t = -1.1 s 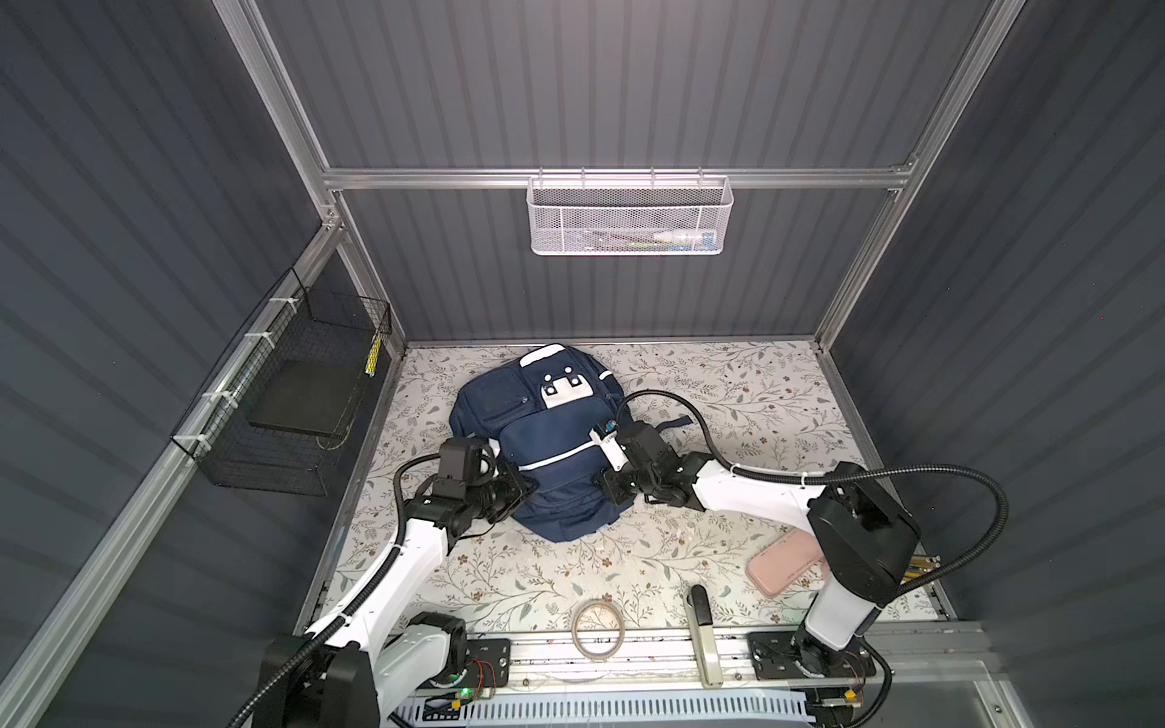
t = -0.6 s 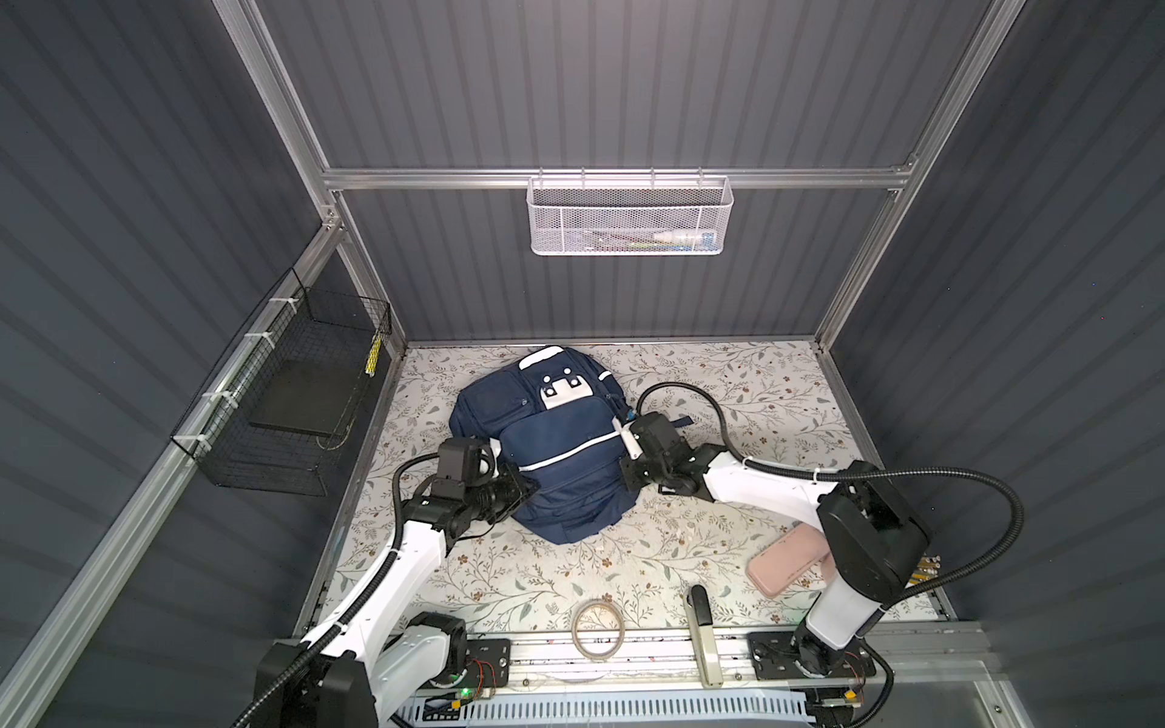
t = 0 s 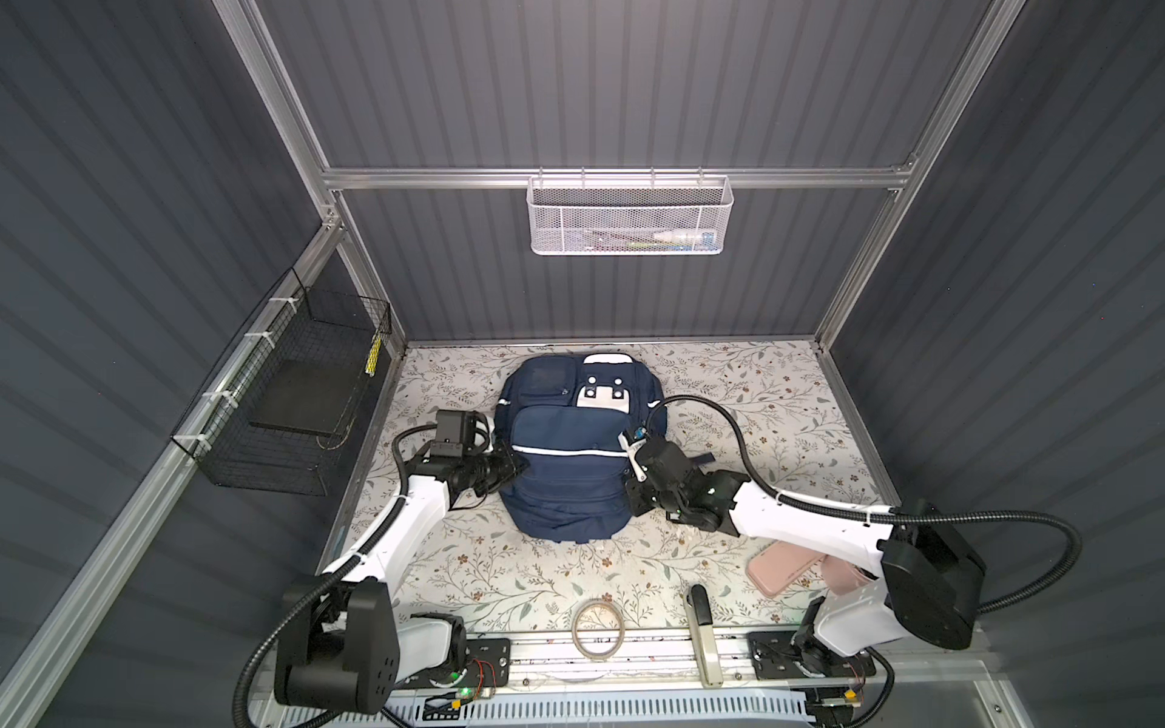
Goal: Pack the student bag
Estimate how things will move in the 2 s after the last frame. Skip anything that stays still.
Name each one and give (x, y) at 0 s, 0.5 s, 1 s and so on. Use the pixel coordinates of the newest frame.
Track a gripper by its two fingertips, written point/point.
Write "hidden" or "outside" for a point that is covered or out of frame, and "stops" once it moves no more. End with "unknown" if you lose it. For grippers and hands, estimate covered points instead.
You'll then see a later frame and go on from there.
robot's left gripper: (522, 468)/(528, 464) (543, 484)/(563, 464) (566, 475)/(566, 475) (568, 468)/(568, 468) (538, 444)/(571, 431)
robot's right gripper: (624, 481)/(626, 480) (588, 497)/(590, 496) (593, 496)/(594, 495) (615, 472)/(621, 470) (671, 449)/(705, 446)

